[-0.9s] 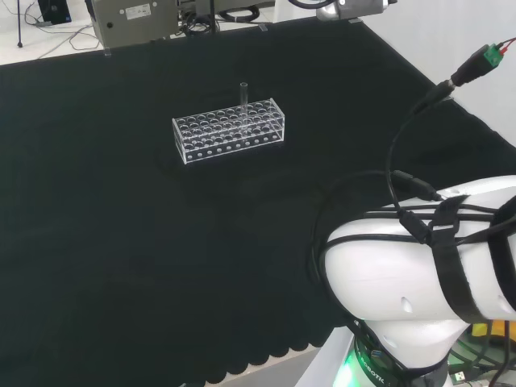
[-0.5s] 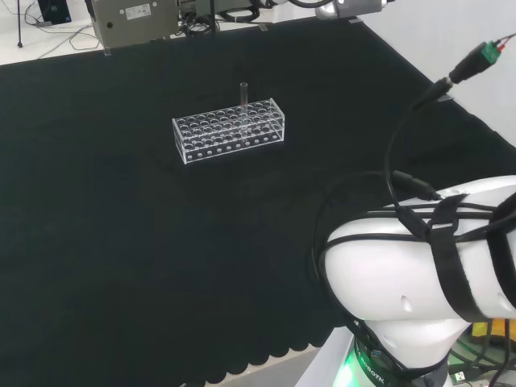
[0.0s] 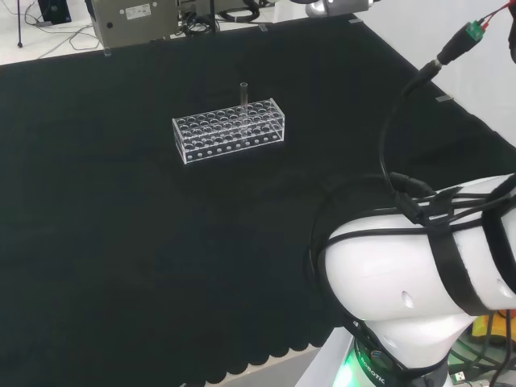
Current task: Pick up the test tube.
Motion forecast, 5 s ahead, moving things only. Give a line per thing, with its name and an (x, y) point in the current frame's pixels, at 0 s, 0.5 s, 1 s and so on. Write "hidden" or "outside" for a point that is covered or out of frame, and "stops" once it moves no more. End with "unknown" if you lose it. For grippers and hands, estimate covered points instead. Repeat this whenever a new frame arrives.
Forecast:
robot's hand: outside outside outside (235, 1) (234, 20) (234, 40) (241, 61) (243, 78) (252, 81) (250, 81) (248, 88)

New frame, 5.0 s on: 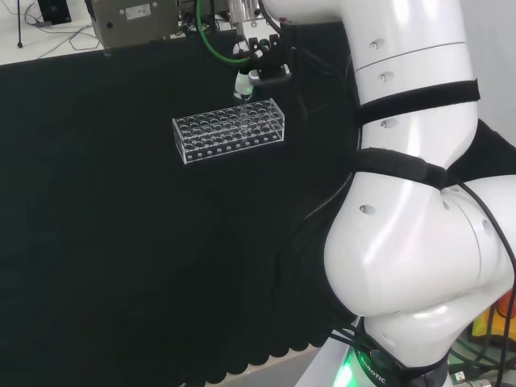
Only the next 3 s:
clear test tube: (244, 111) (244, 111) (245, 110) (245, 106) (244, 98) (245, 88) (247, 72)
robot's hand: (248, 88) (242, 90) (241, 90) (239, 88) (238, 83) (237, 70) (237, 53)

